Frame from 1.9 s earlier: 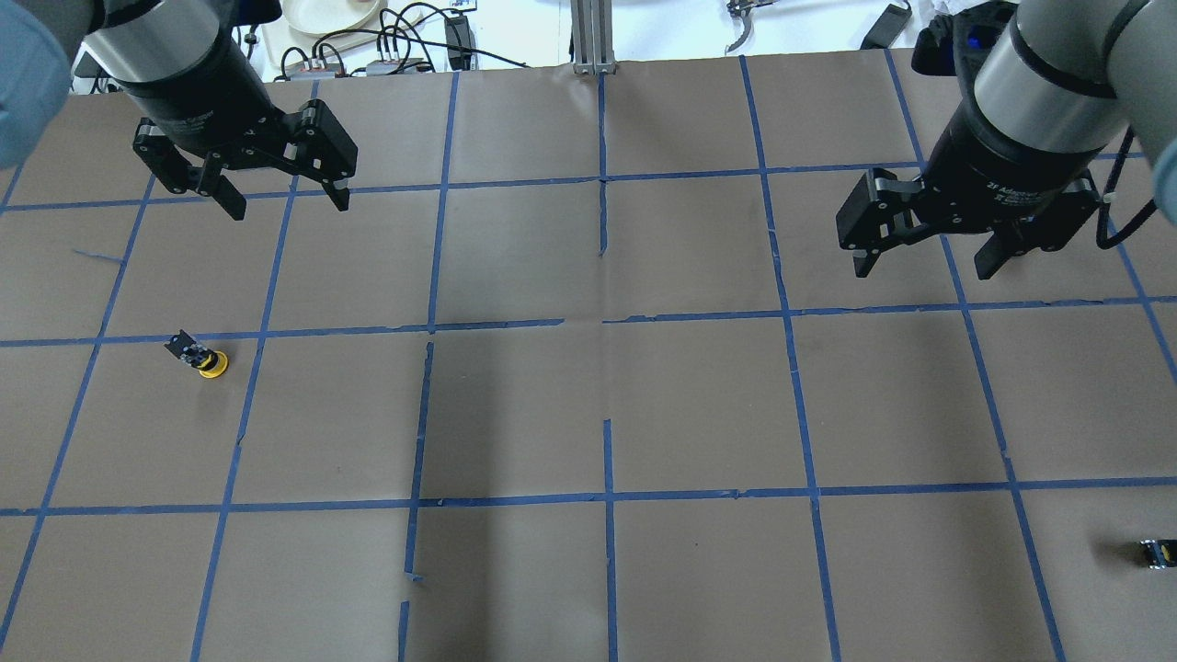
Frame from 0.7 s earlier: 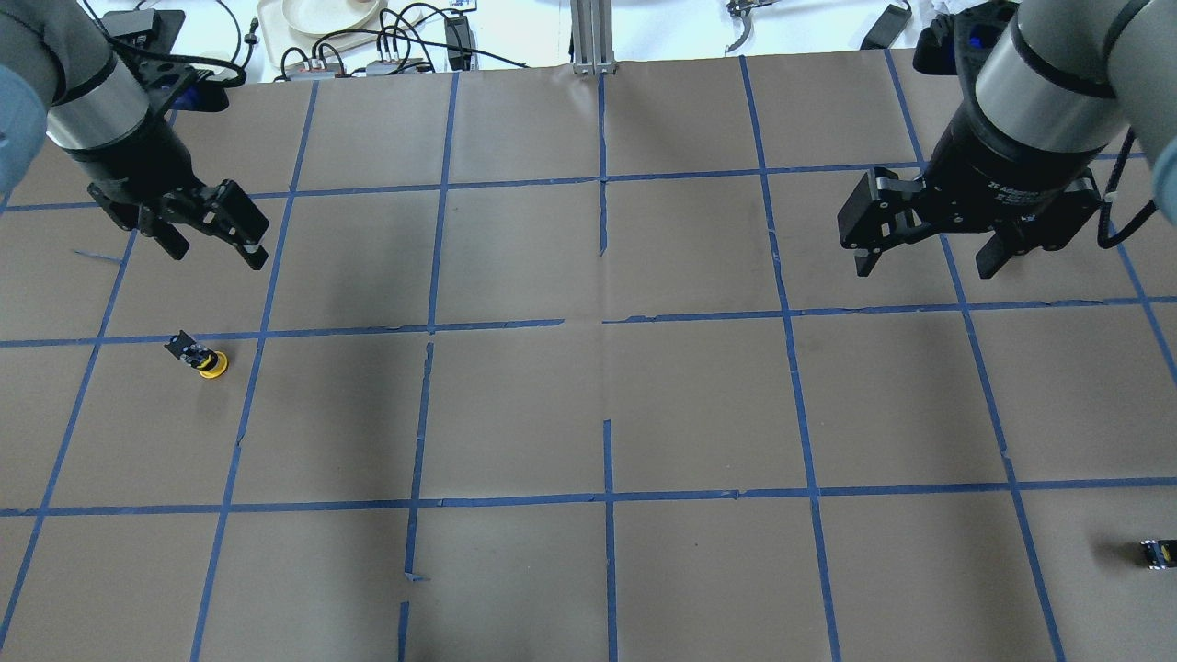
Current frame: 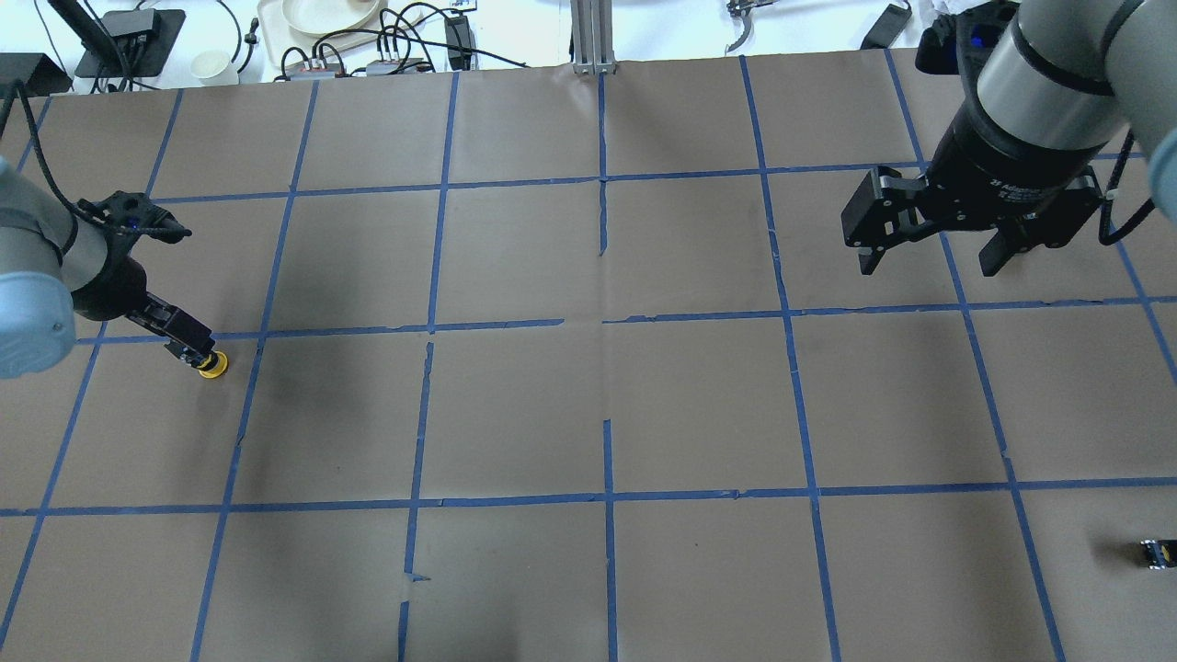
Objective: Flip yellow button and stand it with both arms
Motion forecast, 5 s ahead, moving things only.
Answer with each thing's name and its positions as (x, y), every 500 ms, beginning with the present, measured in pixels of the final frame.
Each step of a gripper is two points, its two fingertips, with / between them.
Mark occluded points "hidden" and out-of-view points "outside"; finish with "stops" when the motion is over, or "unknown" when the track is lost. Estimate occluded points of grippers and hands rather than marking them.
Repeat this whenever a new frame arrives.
yellow push button: (199, 357) (199, 357) (199, 357) (206, 352) (254, 333) (375, 305) (508, 266) (566, 238) (623, 210) stops
robot's left gripper: (150, 321)/(205, 346) (157, 324)/(210, 350) (163, 321)/(210, 348) (185, 331)/(206, 344) (228, 313)/(248, 320) (359, 290)/(379, 286) (501, 252)/(519, 231) (566, 221)/(576, 187) (606, 219)/(615, 180) stops
robot's right gripper: (870, 266)/(981, 268) (877, 270)/(990, 271) (885, 282)/(999, 280) (883, 286)/(996, 284) (883, 310)/(995, 308) (852, 317)/(958, 326) (792, 234)/(870, 300) (769, 159)/(813, 257) (724, 136)/(758, 244) (682, 166)/(719, 271) (648, 175)/(690, 282)

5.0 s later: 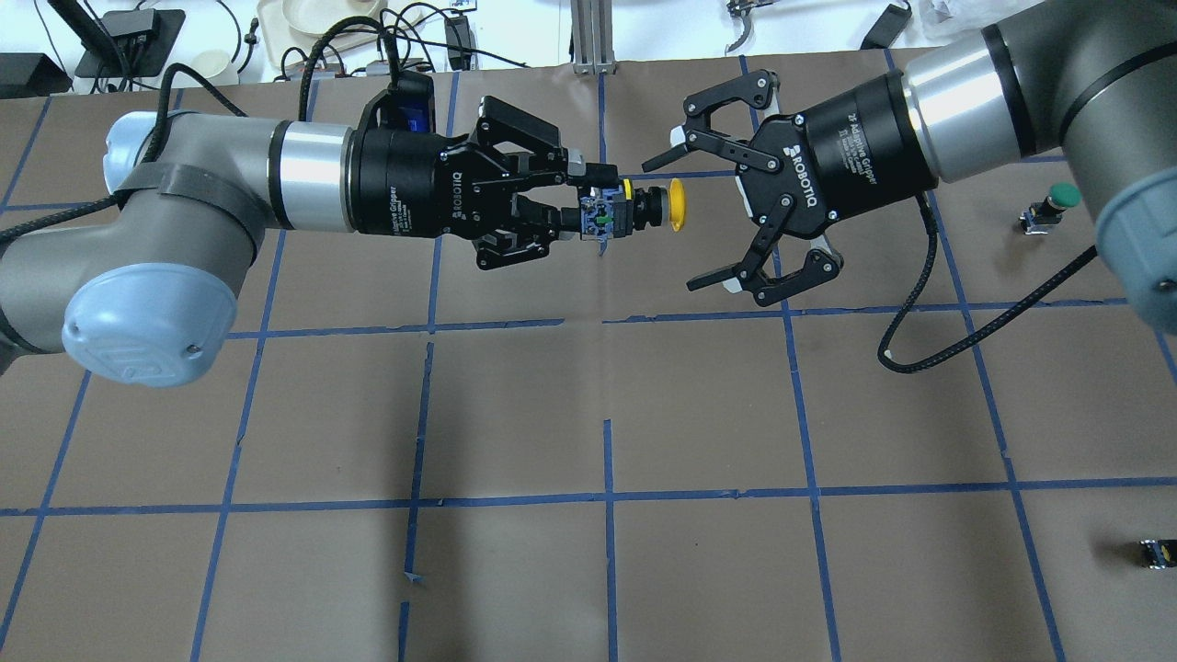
yellow push button: (631, 210) (631, 210) (631, 212) (631, 213) (643, 210) (709, 220) (810, 261) (889, 315) (977, 349) (1056, 348) (1107, 353)
robot's left gripper: (612, 219)/(620, 180) (612, 220)/(620, 181) (612, 221)/(621, 182) (612, 221)/(621, 183) (593, 239)/(611, 153) (512, 235)/(538, 158) (418, 229)/(469, 172) (316, 223)/(399, 198) (229, 226)/(326, 222) (222, 225)/(321, 220) (233, 233)/(330, 223)
robot's right gripper: (647, 173)/(688, 281) (643, 166)/(678, 269) (645, 178)/(672, 259) (645, 196)/(661, 244) (649, 193)/(665, 241) (731, 184)/(747, 229) (812, 252)/(839, 283) (887, 309)/(920, 322) (986, 328)/(1014, 323) (1070, 336)/(1088, 315) (1129, 356)/(1138, 326)

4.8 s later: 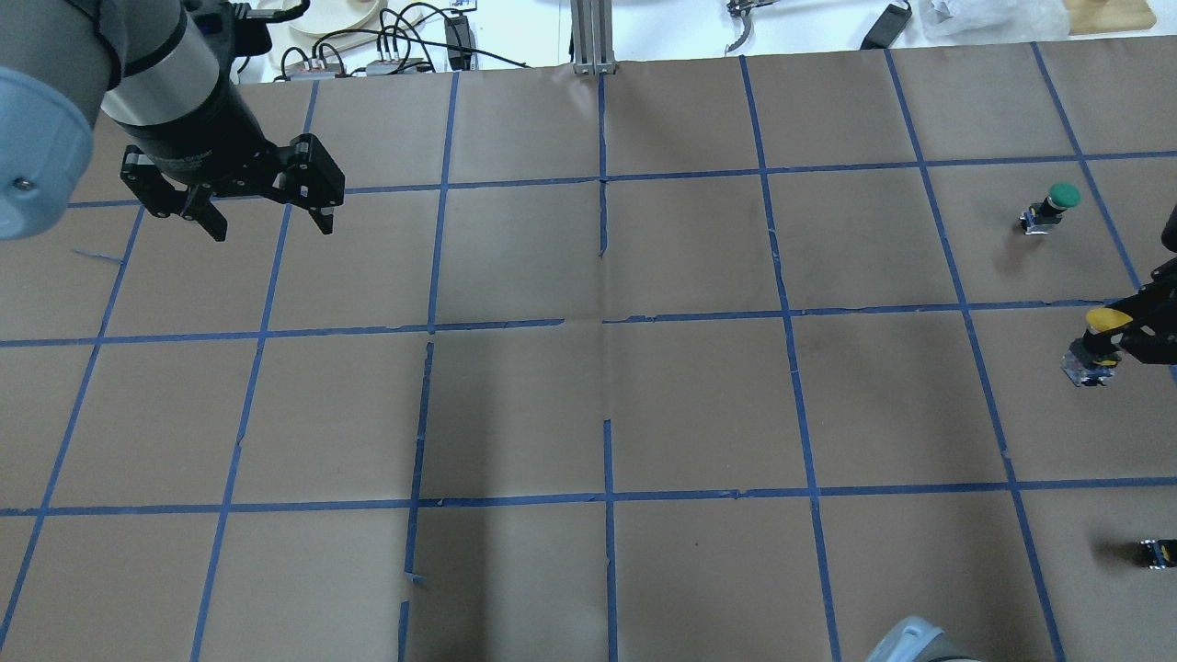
yellow push button: (1096, 348) (1119, 358) (1127, 361) (1123, 358) (1115, 359) (1108, 361) stops
robot's right gripper: (1101, 343)/(1115, 317) (1139, 362)/(1143, 331) (1148, 373)/(1145, 340) (1136, 366)/(1134, 334) (1129, 366)/(1126, 335) (1122, 367)/(1120, 333) (1146, 375)/(1145, 305) (1172, 350)/outside (1152, 316)/outside (1098, 319)/outside (1007, 285)/(1116, 312)

